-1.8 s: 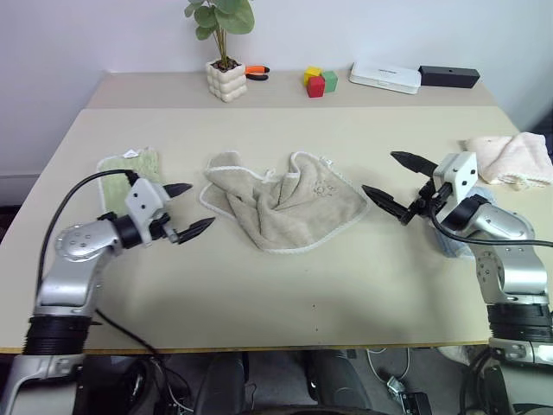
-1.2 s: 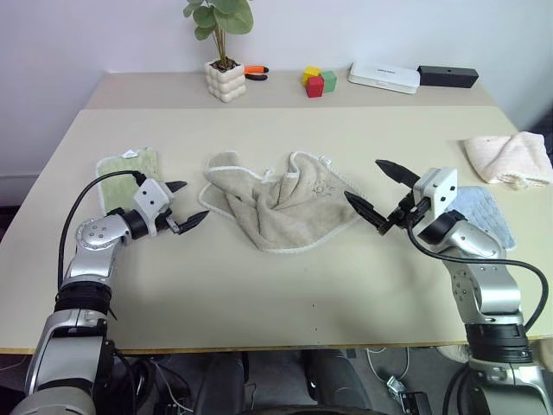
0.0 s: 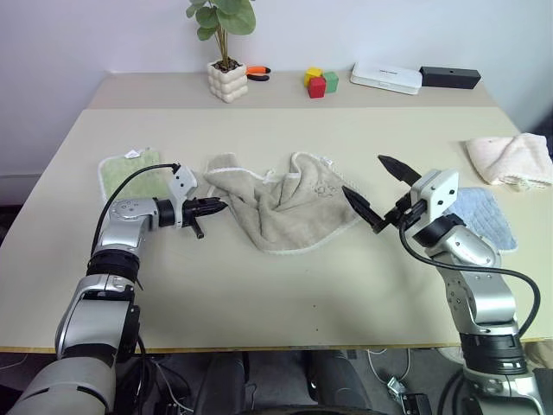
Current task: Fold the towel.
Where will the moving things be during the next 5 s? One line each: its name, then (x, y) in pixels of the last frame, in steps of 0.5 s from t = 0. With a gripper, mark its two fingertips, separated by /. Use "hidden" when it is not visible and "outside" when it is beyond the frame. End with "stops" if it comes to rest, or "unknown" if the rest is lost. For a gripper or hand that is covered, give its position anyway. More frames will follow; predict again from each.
beige towel: (286, 201) (278, 207) (272, 208) (273, 204) (275, 198) (262, 127) (267, 140) (281, 196) (288, 225) (288, 215) (287, 211)
left gripper: (223, 201)/(228, 205) (203, 217)/(209, 220) (199, 223)/(205, 227) (192, 202)/(198, 205) (185, 172)/(189, 176) (158, 95)/(161, 98) (163, 146)/(167, 150) (176, 228)/(180, 232) (174, 258)/(178, 263) (191, 205)/(196, 209) (196, 193)/(201, 196)
right gripper: (378, 156)/(341, 186) (378, 188)/(360, 225) (358, 180)/(350, 216) (361, 175)/(357, 199) (371, 172)/(370, 182) (385, 103)/(384, 109) (385, 143)/(386, 149) (390, 222)/(392, 227) (406, 259)/(408, 264) (385, 203)/(386, 207) (378, 191)/(379, 196)

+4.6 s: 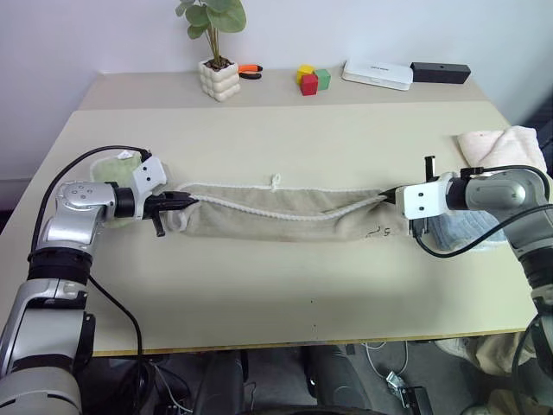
left gripper: (194, 197)/(200, 201) (197, 191)/(202, 195) (194, 183)/(202, 195) (186, 153)/(209, 174) (194, 172)/(203, 180) (192, 177)/(196, 182) (166, 158)/(182, 178) (166, 132)/(187, 154) (244, 132)/(249, 132) (227, 186)/(232, 186) (207, 185)/(213, 187)
right gripper: (379, 194)/(381, 198) (377, 191)/(379, 195) (375, 178)/(374, 199) (376, 136)/(361, 171) (368, 137)/(363, 147) (367, 141)/(365, 144) (367, 142)/(365, 145) (364, 142)/(362, 145) (357, 154)/(353, 155) (358, 186)/(354, 188) (364, 184)/(361, 188)

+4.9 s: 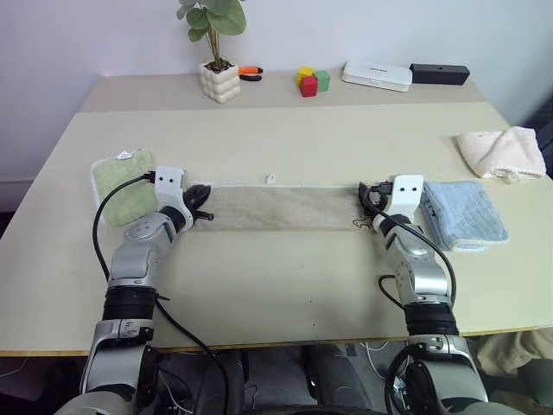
beige towel: (283, 207) (280, 207) (276, 207) (270, 207) (288, 206) (289, 205) (275, 207) stops
left gripper: (206, 186)/(211, 186) (214, 179)/(223, 191) (222, 172)/(234, 196) (227, 166)/(244, 199) (225, 164)/(242, 196) (224, 163)/(242, 193) (223, 166)/(242, 196) (223, 171)/(242, 200) (227, 191)/(249, 212) (231, 218)/(248, 224) (223, 226)/(228, 224)
right gripper: (363, 183)/(359, 185) (369, 189)/(368, 198) (376, 195)/(377, 210) (377, 205)/(379, 215) (391, 189)/(392, 196) (356, 188)/(355, 192) (294, 203)/(288, 218) (294, 174)/(277, 194) (301, 174)/(288, 185) (307, 184)/(295, 196) (328, 163)/(305, 194)

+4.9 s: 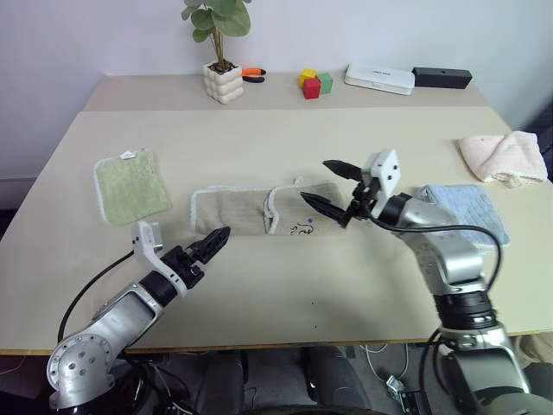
beige towel: (272, 208) (275, 207) (278, 206) (289, 202) (305, 203) (305, 204) (306, 206) (306, 207) (305, 208) (305, 208) (300, 210)
left gripper: (225, 229)/(230, 227) (218, 213)/(223, 212) (211, 197)/(216, 196) (263, 199)/(268, 200) (315, 212)/(320, 215) (300, 188)/(305, 190) (286, 164)/(290, 165) (272, 154)/(280, 156) (258, 165)/(275, 171) (244, 176)/(270, 186) (240, 176)/(265, 195)
right gripper: (322, 163)/(300, 193) (349, 167)/(327, 198) (376, 171)/(353, 204) (395, 178)/(371, 210) (393, 170)/(371, 198) (378, 160)/(362, 179) (362, 151)/(353, 159) (351, 145)/(341, 148) (358, 163)/(338, 165) (364, 180)/(336, 182) (337, 195)/(322, 201)

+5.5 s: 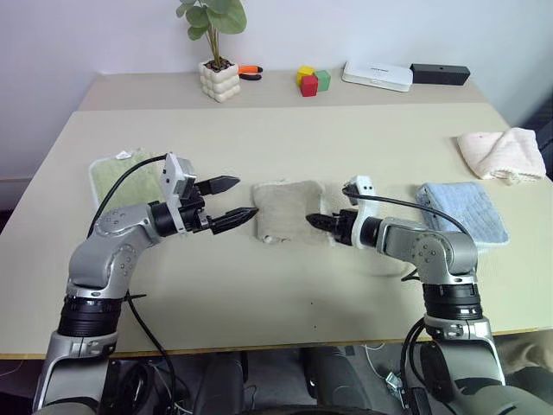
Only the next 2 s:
beige towel: (292, 212) (371, 192) (472, 165) (480, 197) (475, 211)
left gripper: (240, 179)/(259, 209) (256, 173)/(274, 201) (275, 166)/(291, 194) (285, 172)/(299, 203) (292, 177)/(306, 209)
right gripper: (305, 217)/(311, 227) (383, 197)/(384, 203) (483, 168)/(481, 177) (487, 203)/(485, 211) (485, 222)/(481, 239)

